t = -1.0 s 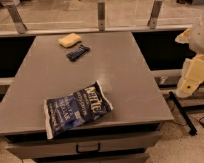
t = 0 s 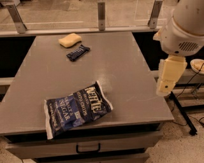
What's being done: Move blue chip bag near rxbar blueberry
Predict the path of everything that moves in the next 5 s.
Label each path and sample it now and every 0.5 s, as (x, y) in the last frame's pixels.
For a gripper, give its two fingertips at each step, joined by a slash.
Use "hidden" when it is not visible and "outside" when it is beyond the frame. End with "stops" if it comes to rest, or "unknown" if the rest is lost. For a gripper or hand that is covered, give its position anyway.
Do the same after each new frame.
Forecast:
blue chip bag: (76, 109) (76, 109) (76, 109) (76, 109) (76, 109) (76, 109) (74, 106) (73, 103) (75, 101) (83, 92) (88, 81)
robot gripper: (162, 94)/(155, 38) (139, 102)/(133, 50) (116, 110)/(111, 62) (110, 114)/(107, 68) (105, 117)/(103, 73) (101, 118)/(100, 81) (99, 112)/(98, 91) (97, 105)/(97, 95) (97, 96)/(96, 91) (103, 82)/(101, 78) (106, 70)/(105, 65)

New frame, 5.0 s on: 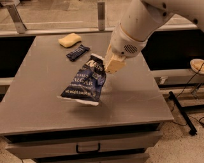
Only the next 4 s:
blue chip bag: (88, 81) (92, 71) (99, 52) (93, 46) (87, 46) (85, 48) (81, 47) (83, 49) (85, 50)
robot gripper: (106, 70)/(105, 65) (109, 61)/(108, 57) (113, 44)/(112, 40) (108, 41)/(107, 37) (102, 43)/(101, 39) (99, 46)/(99, 41) (96, 50)/(97, 41) (105, 53)/(112, 36) (114, 56)/(127, 32)

